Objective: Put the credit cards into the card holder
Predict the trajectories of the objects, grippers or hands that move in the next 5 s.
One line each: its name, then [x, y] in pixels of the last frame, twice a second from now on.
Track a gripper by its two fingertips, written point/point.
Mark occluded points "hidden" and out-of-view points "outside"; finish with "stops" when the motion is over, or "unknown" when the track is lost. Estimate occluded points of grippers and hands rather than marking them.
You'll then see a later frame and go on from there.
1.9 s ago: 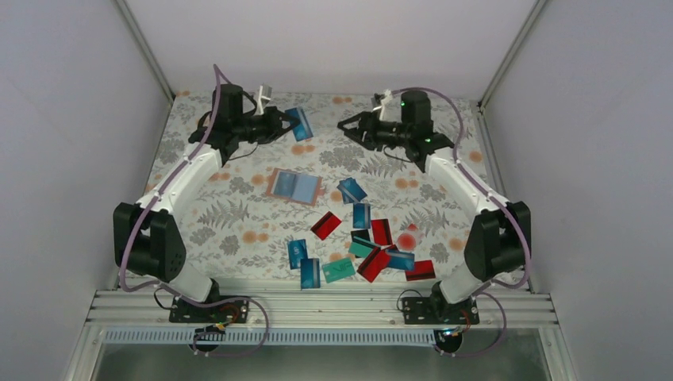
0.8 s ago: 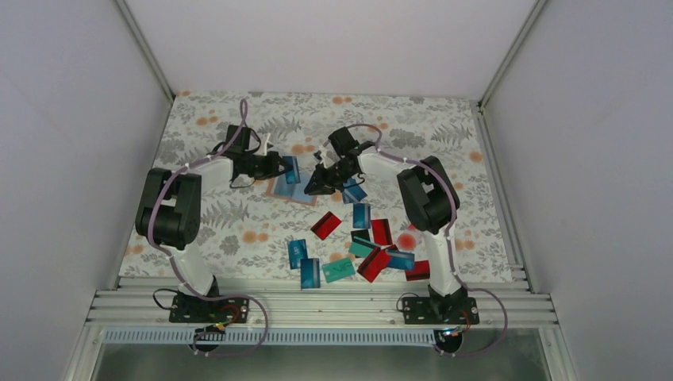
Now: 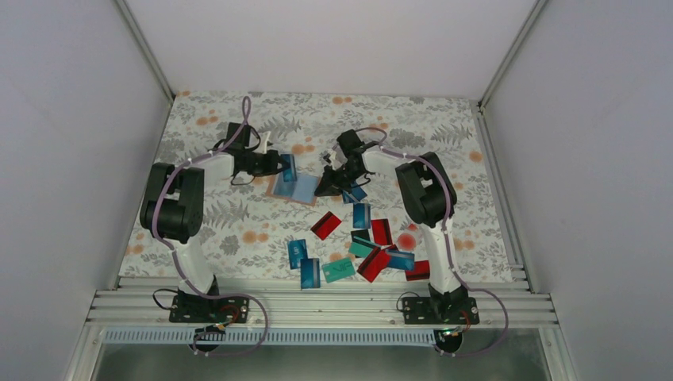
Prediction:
blue credit card: [288, 167] [291, 174] [294, 179] [296, 183] [298, 188] [301, 189] stops
robot's left gripper: [288, 166]/[289, 166] [291, 172]/[291, 172] [296, 178]/[296, 178] [298, 184]/[298, 184] [302, 188]/[303, 187] [305, 188]/[305, 188] [306, 189]/[310, 187] [298, 192]/[310, 188] [296, 196]/[304, 194] [298, 187]/[298, 187] [299, 187]/[299, 187]

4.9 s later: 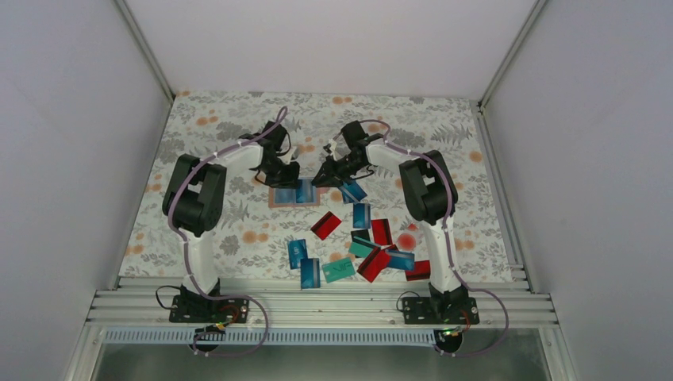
blue credit card: [304, 190] [305, 192] [305, 192] [305, 192] [305, 192] [305, 192] [305, 192] [305, 192] [301, 192] [294, 192] [288, 192]
robot's left gripper: [299, 187]/[299, 187] [299, 191]/[299, 191] [299, 191]/[299, 191] [299, 191]/[299, 191] [299, 191]/[299, 191] [299, 191]/[300, 191] [300, 191]/[300, 191] [301, 191]/[301, 191] [293, 178]/[293, 178] [274, 182]/[274, 182] [264, 192]/[265, 192]
robot's right gripper: [314, 183]/[316, 185] [312, 182]/[318, 186] [310, 183]/[317, 187] [309, 184]/[315, 187] [309, 184]/[315, 188] [308, 186]/[315, 190] [307, 186]/[313, 190] [303, 185]/[309, 188] [300, 184]/[306, 187] [279, 178]/[287, 182] [272, 175]/[280, 179]

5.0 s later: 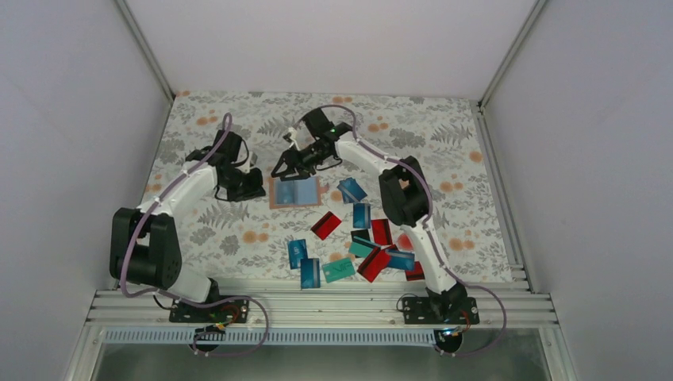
blue credit card: [310, 273] [310, 273] [310, 273] [310, 273] [310, 273] [310, 273] [309, 272] [310, 264] [311, 246] [318, 202] [310, 185]
robot's left gripper: [264, 194]/[264, 194] [271, 222]/[279, 220] [284, 242]/[290, 242] [294, 256]/[299, 256] [299, 261]/[303, 262] [303, 264]/[306, 264] [304, 266]/[307, 266] [300, 261]/[304, 261] [289, 219]/[296, 219] [275, 193]/[283, 191] [266, 183]/[274, 181]
robot's right gripper: [274, 175]/[282, 179] [308, 204]/[320, 208] [312, 256]/[329, 262] [305, 278]/[322, 284] [307, 282]/[323, 288] [306, 283]/[319, 289] [307, 284]/[313, 287] [309, 280]/[310, 281] [311, 257]/[311, 257] [320, 213]/[320, 213] [313, 194]/[313, 195]

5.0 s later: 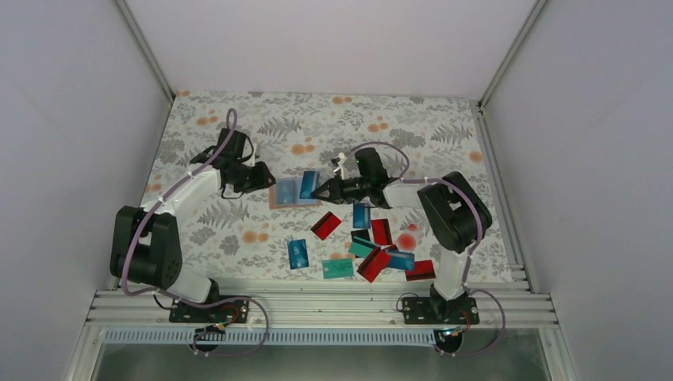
blue credit card: [309, 184] [306, 183] [305, 181] [305, 181] [303, 184] [302, 184] [301, 184] [300, 186] [298, 189] stops
robot's left gripper: [266, 183]/[274, 181] [263, 184]/[272, 181] [264, 190]/[272, 188] [266, 196]/[273, 193] [268, 200]/[274, 197] stops
robot's right gripper: [313, 194]/[313, 195] [310, 193]/[310, 194] [309, 191]/[310, 191] [309, 191]/[309, 191] [306, 194]/[307, 195] [304, 193]/[305, 194] [304, 192]/[304, 193] [304, 193]/[305, 194] [301, 200]/[301, 201] stops

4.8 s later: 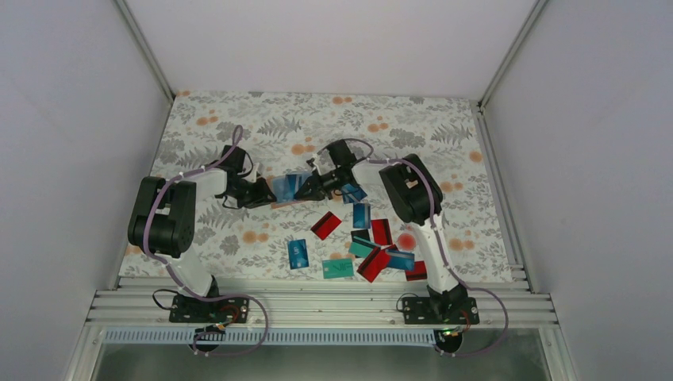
robot's left gripper: [270, 202]/[276, 200] [267, 200]/[273, 199] [263, 197]/[269, 195] [262, 194]/[269, 193] [267, 188]/[273, 187] [268, 187]/[274, 185] [268, 186]/[274, 184] [270, 169]/[278, 167] [279, 170]/[287, 169] stops
robot's right gripper: [295, 198]/[296, 199] [298, 204]/[298, 204] [292, 199]/[299, 203] [289, 192]/[302, 197] [288, 184]/[302, 188] stops

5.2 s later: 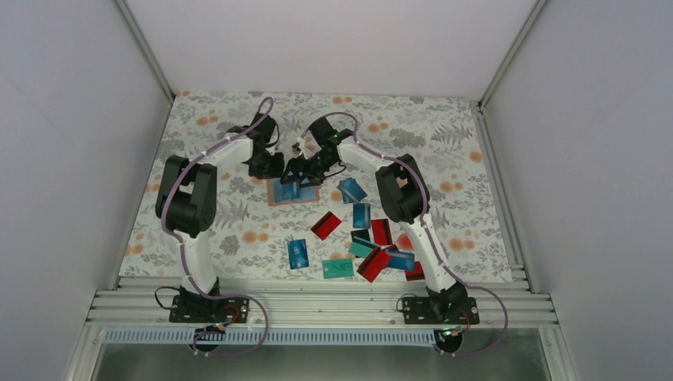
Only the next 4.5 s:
robot's left gripper: [273, 177]/[280, 176] [255, 195]/[262, 193] [262, 188]/[268, 186] [267, 185]/[272, 184] [264, 192]/[269, 190] [261, 199]/[266, 197] [263, 199]/[268, 197] [266, 199]/[271, 196] [263, 205]/[268, 203] [255, 204]/[260, 201]
robot's right gripper: [282, 182]/[298, 186] [281, 180]/[297, 182] [278, 180]/[295, 181] [276, 181]/[293, 182] [272, 180]/[291, 182] [270, 181]/[294, 183] [270, 186]/[294, 188] [266, 189]/[290, 192] [268, 189]/[294, 192] [293, 189]/[310, 187]

